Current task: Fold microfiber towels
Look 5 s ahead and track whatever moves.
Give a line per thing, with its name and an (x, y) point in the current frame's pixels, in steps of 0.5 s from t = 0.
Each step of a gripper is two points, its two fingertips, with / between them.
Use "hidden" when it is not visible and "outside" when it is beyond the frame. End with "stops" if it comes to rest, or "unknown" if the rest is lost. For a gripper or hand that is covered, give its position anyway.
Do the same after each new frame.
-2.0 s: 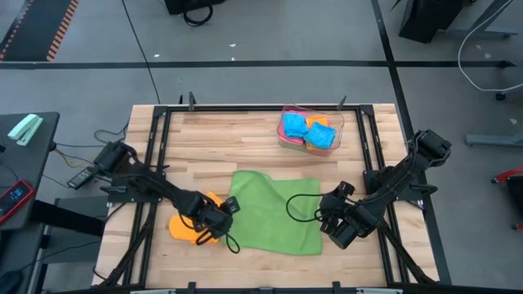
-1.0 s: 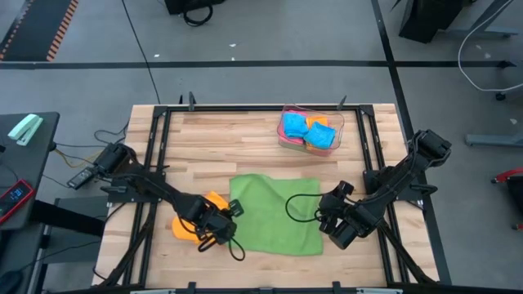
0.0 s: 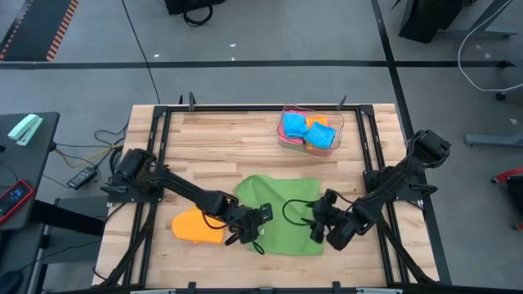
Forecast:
green microfiber towel: (280, 216) (282, 216) (284, 216) (286, 216) (287, 216) stops
robot's left gripper: (265, 222)/(264, 222) (278, 219)/(278, 220) (278, 230)/(277, 230) (282, 235)/(282, 235) (287, 225)/(287, 226) (285, 222)/(285, 222) (285, 222)/(284, 222) (272, 217)/(269, 220) (251, 211)/(245, 214) (249, 203)/(244, 205) (249, 202)/(249, 202)
robot's right gripper: (301, 218)/(306, 205) (302, 220)/(307, 208) (301, 219)/(306, 207) (301, 219)/(306, 207) (296, 228)/(300, 215) (289, 243)/(292, 229) (284, 243)/(288, 232) (290, 240)/(290, 240) stops

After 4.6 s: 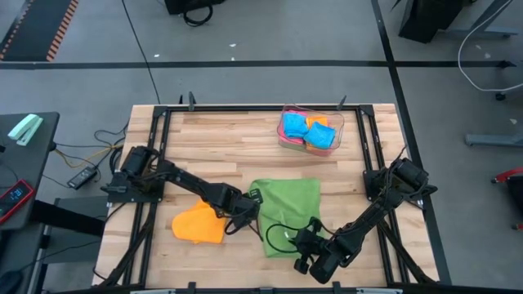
green microfiber towel: (289, 216) (291, 217) (294, 218) (296, 219) (298, 219) stops
robot's left gripper: (248, 202)/(244, 204) (254, 200)/(254, 200) (276, 181)/(276, 181) (290, 180)/(290, 180) (301, 182)/(301, 183) (302, 186)/(301, 186) (306, 187)/(305, 188) (308, 188)/(307, 189) (309, 188)/(309, 189) (315, 180)/(314, 180) (315, 175)/(314, 175)
robot's right gripper: (289, 240)/(290, 240) (290, 244)/(291, 243) (294, 246)/(295, 245) (303, 250)/(304, 250) (311, 250)/(312, 250) (314, 253)/(314, 253) (317, 254)/(317, 254) (325, 262)/(330, 257) (328, 261)/(335, 256) (327, 252)/(334, 247) (326, 249)/(333, 244)

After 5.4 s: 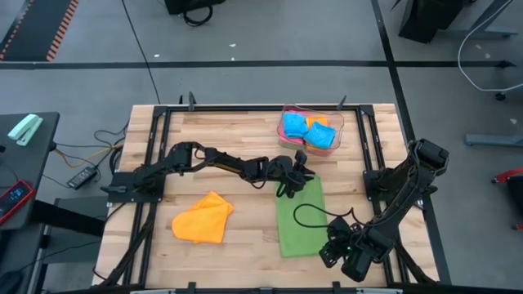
green microfiber towel: (302, 216) (302, 216) (300, 219) (298, 221) (297, 223) stops
robot's left gripper: (315, 173)/(313, 177) (310, 181)/(306, 190) (288, 208)/(283, 213) (284, 230)/(279, 235) (281, 239)/(277, 245) (282, 241)/(278, 246) (282, 240)/(278, 246) (282, 240)/(278, 246) (277, 246)/(274, 251) (275, 248)/(271, 252) (273, 236)/(270, 241)
robot's right gripper: (324, 248)/(331, 242) (321, 240)/(327, 234) (317, 236)/(321, 227) (327, 247)/(327, 237) (333, 250)/(329, 241) (332, 252)/(328, 244) (333, 252)/(328, 244) (333, 251)/(330, 246) (331, 256)/(331, 256) (325, 252)/(325, 252) (319, 236)/(319, 236)

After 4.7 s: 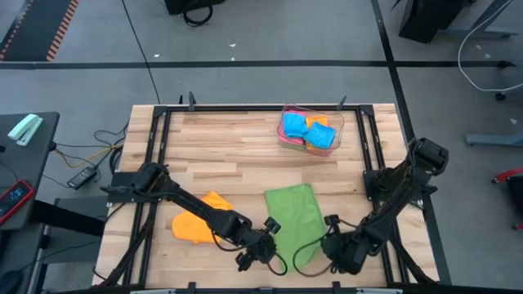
green microfiber towel: (296, 226) (295, 224) (294, 223) (294, 221) (294, 220) (293, 220) (292, 217) (291, 214) stops
robot's left gripper: (273, 248)/(269, 253) (275, 230)/(273, 235) (276, 236)/(274, 241) (277, 240)/(273, 247) (277, 235)/(272, 248) (277, 237)/(273, 248) (271, 227)/(267, 237) (264, 220)/(261, 228) (264, 222)/(261, 228) (265, 223)/(262, 230) (276, 229)/(274, 235)
robot's right gripper: (322, 246)/(322, 246) (318, 232)/(318, 232) (318, 231)/(318, 231) (318, 230)/(318, 230) (318, 230)/(318, 230) (317, 229)/(317, 229) (313, 215)/(313, 215) (309, 208)/(309, 208) (309, 203)/(309, 203) (309, 205)/(309, 202) (312, 205)/(313, 195)

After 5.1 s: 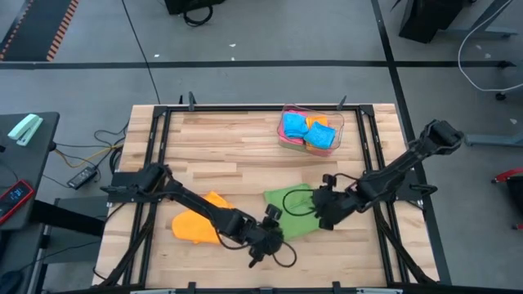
robot's left gripper: (281, 229)/(278, 236) (283, 227)/(281, 233) (273, 223)/(272, 228) (271, 223)/(270, 228) (270, 223)/(267, 228) (272, 218)/(270, 223) (271, 223)/(268, 228) (274, 222)/(267, 231) (267, 215)/(263, 221) (260, 209)/(259, 213) (262, 193)/(264, 201)
robot's right gripper: (310, 207)/(311, 197) (302, 221)/(302, 212) (302, 217)/(303, 208) (303, 217)/(303, 207) (313, 235)/(309, 222) (300, 239)/(296, 226) (312, 231)/(308, 220) (323, 218)/(321, 206) (320, 208)/(320, 196) (317, 203)/(318, 192) (313, 191)/(316, 183)

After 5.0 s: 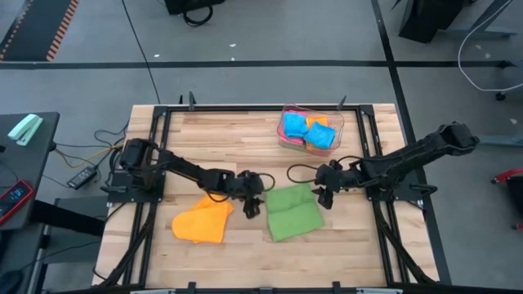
green microfiber towel: (293, 212) (294, 212) (294, 212) (294, 212) (293, 212) (290, 210) (288, 210) (288, 212) (288, 216) (288, 220) (289, 222)
robot's left gripper: (262, 193)/(264, 201) (264, 189)/(267, 197) (268, 194)/(269, 198) (267, 196)/(267, 197) (267, 196)/(267, 197) (267, 193)/(267, 193) (269, 187)/(269, 189) (270, 197)/(269, 198) (270, 203)/(270, 205) (265, 215)/(264, 218) (262, 225)/(261, 228)
robot's right gripper: (313, 191)/(316, 183) (311, 192)/(313, 183) (310, 191)/(312, 181) (305, 184)/(308, 176) (302, 188)/(305, 181) (304, 192)/(305, 192) (306, 187)/(306, 187) (307, 195)/(307, 195) (304, 201)/(304, 201) (305, 212)/(304, 212) (306, 219)/(306, 219)

